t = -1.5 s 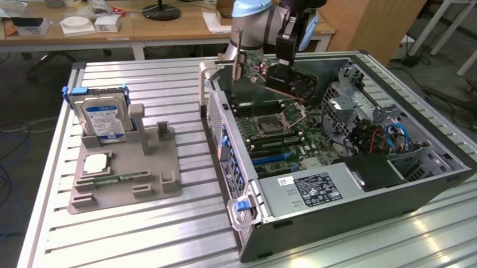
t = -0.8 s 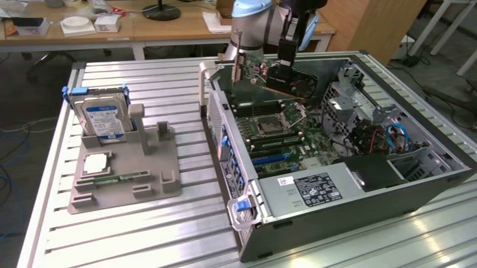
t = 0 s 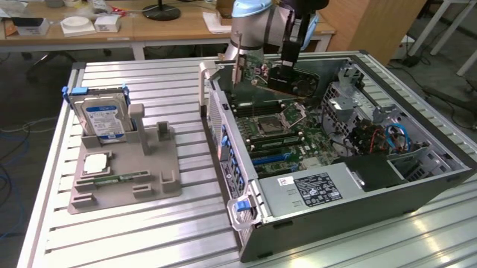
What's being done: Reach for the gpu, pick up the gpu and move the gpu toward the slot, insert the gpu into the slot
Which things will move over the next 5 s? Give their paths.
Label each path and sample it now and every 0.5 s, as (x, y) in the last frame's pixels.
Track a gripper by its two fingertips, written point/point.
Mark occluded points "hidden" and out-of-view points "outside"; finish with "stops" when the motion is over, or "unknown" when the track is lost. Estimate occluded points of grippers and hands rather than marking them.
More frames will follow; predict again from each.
graphics card: (276, 74) (277, 75) (279, 76) (280, 77) (281, 77) (282, 79) (282, 80) (281, 81) stops
gripper: (285, 72)/(284, 76) (290, 72)/(289, 76) (292, 73)/(291, 77) (292, 73)/(291, 78) stops

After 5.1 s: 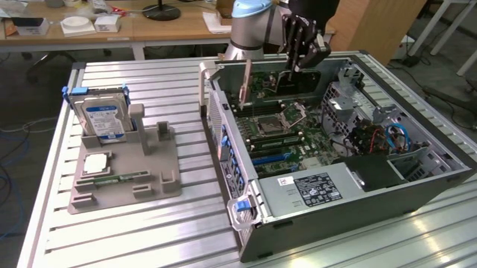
graphics card: (280, 85) (280, 86) (280, 88) (280, 89) (280, 91) (280, 94) (279, 96) (279, 98) (279, 100) (279, 103) (279, 106)
gripper: (289, 76)/(293, 81) (290, 77)/(293, 82) (290, 79)/(293, 84) (290, 80)/(293, 85) (289, 83)/(293, 88) (289, 85)/(292, 90) (288, 87)/(291, 92) (288, 89)/(291, 93) (287, 91)/(291, 96) (287, 94)/(291, 99) (287, 97)/(291, 101)

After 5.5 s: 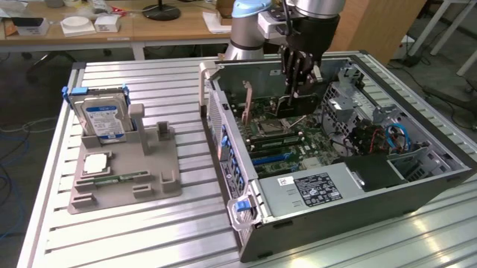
graphics card: (280, 109) (280, 111) (280, 114) (281, 117) (281, 120) (281, 122) (280, 123) (279, 126) (279, 128) (279, 131) (278, 134)
gripper: (289, 99)/(292, 104) (289, 102)/(293, 107) (289, 104)/(292, 109) (290, 107)/(293, 112) (290, 111)/(293, 116) (289, 114)/(292, 119) (288, 116)/(291, 121) (287, 117)/(290, 123) (288, 120)/(291, 125) (288, 123)/(291, 129) (287, 126)/(290, 132)

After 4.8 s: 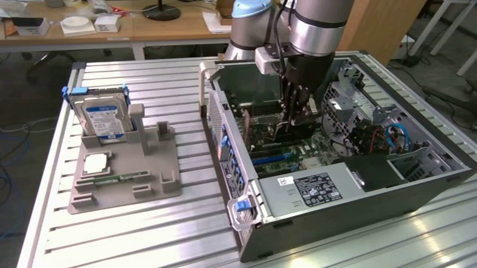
graphics card: (279, 133) (278, 136) (277, 138) (276, 140) (275, 141) (273, 143) (272, 144) (271, 145) stops
gripper: (287, 125)/(290, 131) (287, 128)/(289, 133) (285, 130)/(288, 135) (285, 131)/(288, 136) (285, 133)/(288, 139) (283, 136)/(285, 141) (281, 138)/(283, 143) (279, 139)/(282, 145) (278, 141)/(280, 147) stops

